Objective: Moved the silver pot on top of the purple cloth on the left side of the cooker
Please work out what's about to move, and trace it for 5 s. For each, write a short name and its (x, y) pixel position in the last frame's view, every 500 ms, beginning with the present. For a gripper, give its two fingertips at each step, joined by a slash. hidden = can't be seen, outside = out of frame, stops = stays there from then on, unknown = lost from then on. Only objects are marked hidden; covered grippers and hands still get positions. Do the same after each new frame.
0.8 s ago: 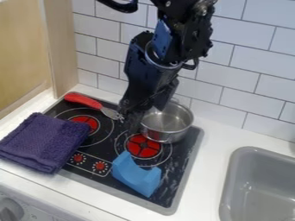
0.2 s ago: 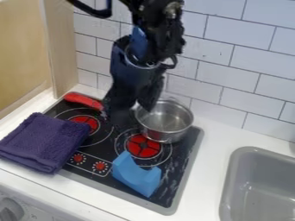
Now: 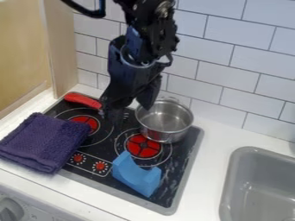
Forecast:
silver pot: (164, 120) (164, 120) (164, 120) (164, 119) (164, 119) (167, 119) (164, 113) (154, 103) (115, 105) (76, 107) (50, 117)
black robot gripper: (118, 128)/(147, 109) (120, 128)/(148, 112) (124, 129)/(149, 114) (130, 130)/(150, 117) (136, 131)/(150, 119) (141, 131)/(151, 123) (141, 129)/(150, 121) (128, 126)/(138, 116) (87, 132)/(98, 121) (46, 139)/(57, 126) (22, 148)/(33, 135)

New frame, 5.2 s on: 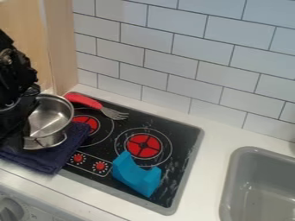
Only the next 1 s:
silver pot: (41, 121) (42, 129) (43, 130)
black robot gripper: (15, 152)/(25, 138) (15, 158)/(27, 145) (7, 168)/(35, 138)

